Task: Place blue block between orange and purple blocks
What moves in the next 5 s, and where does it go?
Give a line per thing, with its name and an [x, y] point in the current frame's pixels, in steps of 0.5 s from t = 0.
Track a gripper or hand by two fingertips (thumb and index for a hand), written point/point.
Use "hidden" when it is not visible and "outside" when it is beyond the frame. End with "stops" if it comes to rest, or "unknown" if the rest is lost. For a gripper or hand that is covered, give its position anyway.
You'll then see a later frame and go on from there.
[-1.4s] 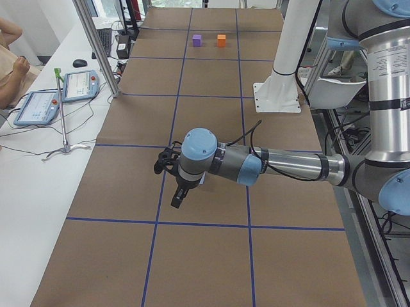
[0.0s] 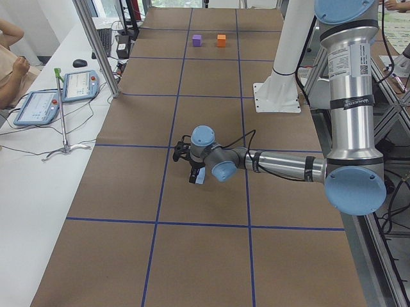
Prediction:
light blue block: [197, 175] [197, 175] [196, 171] [190, 152] [190, 128] [197, 98] [199, 91] stops
hand on the right: [22, 57]/[26, 60] [22, 57]/[26, 60] [22, 57]/[25, 60] [22, 56]/[25, 60] [22, 56]/[25, 59] [23, 56]/[27, 58] [24, 56]/[27, 59] [24, 56]/[26, 58] [23, 55]/[26, 57] [18, 54]/[22, 56] [14, 54]/[18, 56]
hand on the left: outside outside outside outside [3, 34]/[0, 29] outside [20, 60]/[17, 58] [20, 60]/[17, 57] [19, 59]/[16, 56] [16, 55]/[13, 51] [13, 52]/[11, 47]
robot's left gripper: [192, 181]/[198, 164] [196, 182]/[200, 166] [196, 183]/[200, 172] [191, 168]/[194, 159] [188, 132]/[190, 124] [197, 104]/[199, 98] [199, 96]/[200, 90] [200, 96]/[201, 88] [190, 89]/[193, 79] [175, 89]/[182, 80] [165, 111]/[173, 101]
robot's right gripper: [207, 11]/[206, 6] [207, 11]/[206, 6] [207, 11]/[206, 6] [207, 11]/[206, 6] [207, 11]/[206, 6] [207, 11]/[206, 6] [207, 11]/[206, 6] [207, 10]/[205, 6] [203, 9]/[200, 4] [195, 11]/[192, 8] [189, 32]/[187, 29]

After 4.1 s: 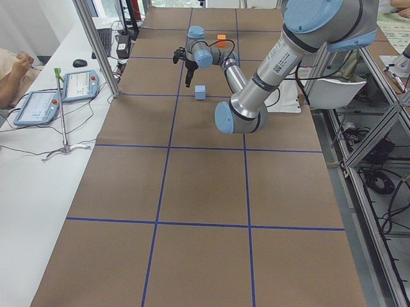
light blue block: [201, 93] [201, 93] [201, 93] [201, 93] [201, 93] [201, 93] [200, 92] [199, 92] [198, 91] [196, 79] [193, 53]
hand on the right: [23, 54]/[26, 56] [17, 54]/[21, 56] [14, 53]/[18, 56] stops
hand on the left: [19, 59]/[16, 56] [15, 54]/[13, 50] [13, 52]/[11, 47] [12, 51]/[9, 47] stops
robot's left gripper: [187, 88]/[191, 78] [172, 92]/[179, 82] [164, 118]/[173, 108] [165, 163]/[172, 150] [169, 207]/[177, 189] [175, 227]/[181, 205] stops
robot's right gripper: [202, 9]/[199, 4] [193, 14]/[190, 11] [190, 37]/[187, 34] [197, 60]/[196, 55] [200, 81]/[199, 73] [198, 92]/[197, 83] [201, 95]/[200, 86] [202, 97]/[200, 88] [200, 98]/[199, 91] [194, 84]/[194, 79] [193, 59]/[193, 54]

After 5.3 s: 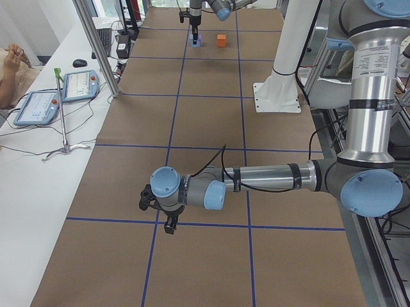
light blue block: [195, 40] [199, 36] [204, 33] [206, 35] [207, 38] [209, 42] stops
hand on the right: [12, 52]/[16, 55] outside outside outside outside [18, 52]/[22, 54] [16, 53]/[20, 55] [14, 53]/[19, 56] [13, 53]/[17, 56] [14, 54]/[19, 57] [19, 57]/[24, 60]
robot's left gripper: [174, 228]/[180, 206] [173, 227]/[180, 205] [173, 226]/[180, 204] [172, 226]/[179, 204] [172, 226]/[179, 204] [172, 226]/[179, 204] [172, 226]/[179, 204] [172, 225]/[179, 203] [172, 226]/[179, 204] [171, 226]/[178, 204] [164, 237]/[172, 215]
robot's right gripper: [196, 45]/[195, 41] [204, 34]/[204, 31] [204, 37]/[205, 34] [205, 43]/[206, 40] [207, 45]/[208, 42] [209, 47]/[209, 42] [208, 45]/[208, 39] [203, 28]/[202, 22] [208, 9]/[206, 3] stops

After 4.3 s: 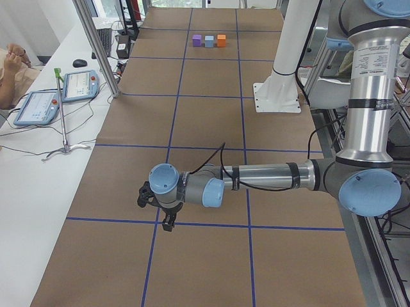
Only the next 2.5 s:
hand on the right: [12, 53]/[17, 56] [17, 56]/[22, 58] [22, 59]/[27, 61] [28, 62]/[32, 63] [38, 66]/[43, 63] [49, 69]/[53, 63]
robot's left gripper: [172, 225]/[179, 203] [168, 232]/[176, 210] [164, 235]/[172, 213] [167, 227]/[175, 206] stops

